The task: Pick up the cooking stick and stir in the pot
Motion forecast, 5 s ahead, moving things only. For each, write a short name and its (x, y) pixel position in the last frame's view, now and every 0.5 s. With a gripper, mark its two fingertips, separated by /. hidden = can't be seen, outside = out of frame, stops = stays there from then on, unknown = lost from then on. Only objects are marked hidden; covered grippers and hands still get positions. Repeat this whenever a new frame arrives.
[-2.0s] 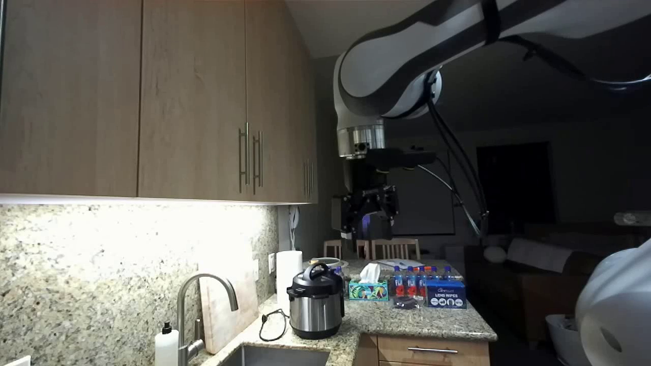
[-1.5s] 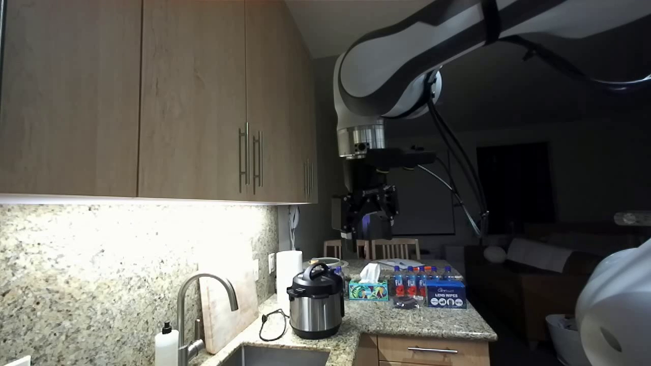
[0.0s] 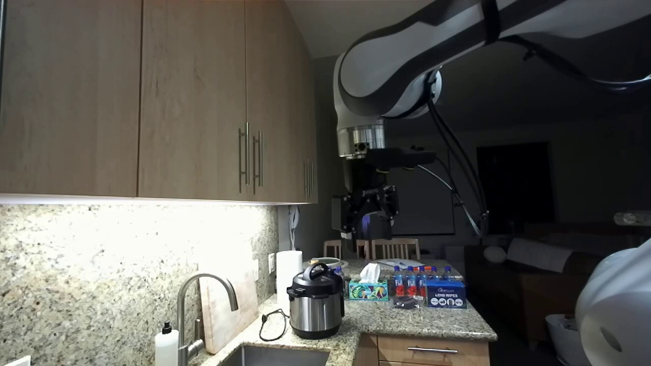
gripper: (387, 239)/(354, 251) (387, 239)/(354, 251) (360, 238)/(328, 252) (321, 245)/(293, 268) (286, 251)/(269, 276) (284, 252)/(267, 277) (279, 257)/(264, 282) (274, 278)/(273, 304) (265, 306)/(270, 333) (250, 347)/outside outside

